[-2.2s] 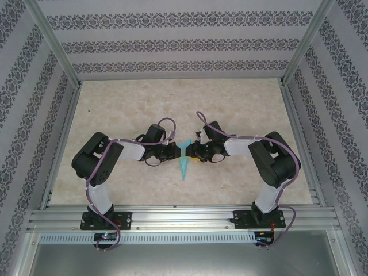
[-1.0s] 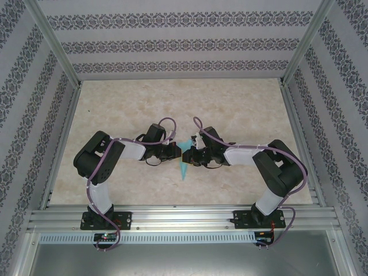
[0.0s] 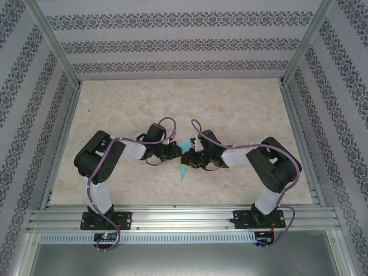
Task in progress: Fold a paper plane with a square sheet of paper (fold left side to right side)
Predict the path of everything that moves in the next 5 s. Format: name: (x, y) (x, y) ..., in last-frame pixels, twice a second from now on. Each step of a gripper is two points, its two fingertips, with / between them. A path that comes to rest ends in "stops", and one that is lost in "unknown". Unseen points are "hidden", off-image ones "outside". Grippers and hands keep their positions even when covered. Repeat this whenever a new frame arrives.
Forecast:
robot's left gripper: (182, 155)/(183, 155) (182, 155)/(182, 155) (181, 150)/(184, 149) (166, 142)/(169, 141) (167, 170)/(170, 168) (180, 174)/(181, 173) stops
robot's right gripper: (180, 163)/(182, 164) (179, 164)/(181, 165) (179, 164)/(181, 165) (179, 164)/(181, 165) (179, 164)/(181, 165) (178, 163)/(180, 164) (178, 163)/(180, 164) (178, 163)/(180, 164) (178, 163)/(180, 164) (180, 161)/(182, 161) (182, 155)/(185, 156)

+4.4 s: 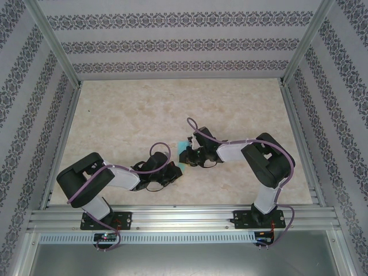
robot's left gripper: (182, 175)/(182, 175) (181, 175)/(182, 174) (181, 174)/(182, 174) (182, 174)/(182, 174) (181, 174)/(181, 174) (181, 174)/(181, 174) (182, 168)/(182, 168) (185, 166)/(186, 165) (180, 172)/(180, 172) (175, 177)/(175, 176) (182, 174)/(183, 174)
robot's right gripper: (179, 161)/(181, 162) (182, 156)/(184, 157) (187, 146)/(189, 147) (192, 137)/(194, 138) (196, 132)/(199, 133) (184, 147)/(187, 148) stops

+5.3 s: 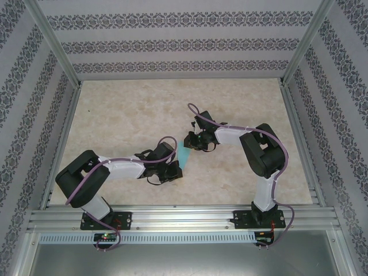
turquoise folded paper: (183, 154) (184, 154) (185, 153) (184, 153) (185, 152) (187, 146) (192, 144) (196, 147) stops
robot's left gripper: (181, 177)/(181, 177) (180, 179)/(180, 179) (170, 162)/(175, 159) (137, 151)/(153, 146) (133, 155)/(151, 150) stops
robot's right gripper: (185, 146)/(188, 147) (185, 146)/(188, 147) (190, 136)/(197, 137) (178, 151)/(193, 150) (183, 158)/(193, 157) (192, 147)/(192, 147) (198, 151)/(201, 151) (193, 149)/(203, 151) (191, 155)/(199, 156) (193, 155)/(198, 156) (191, 157)/(195, 157)

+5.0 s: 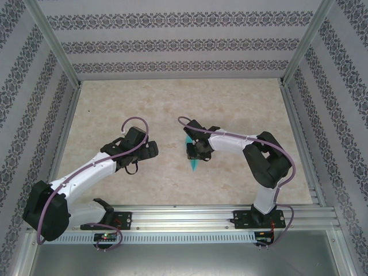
turquoise folded paper: (194, 148) (194, 144) (197, 117) (194, 124) (193, 126) stops
robot's left gripper: (133, 154)/(152, 149) (130, 153)/(150, 148) (126, 149)/(147, 145) (126, 150)/(147, 145) (126, 150)/(147, 146) (126, 150)/(147, 146) (124, 146)/(146, 141) (96, 129)/(118, 121) (90, 132)/(111, 126) (100, 130)/(121, 127) (107, 128)/(127, 127)
robot's right gripper: (191, 157)/(195, 157) (193, 154)/(194, 154) (195, 127)/(196, 127) (193, 135)/(195, 135) (191, 136)/(194, 136) (191, 137)/(195, 137) (191, 129)/(198, 128) (229, 126)/(243, 126) (250, 130)/(271, 134) (243, 122)/(263, 125) (244, 120)/(264, 122)

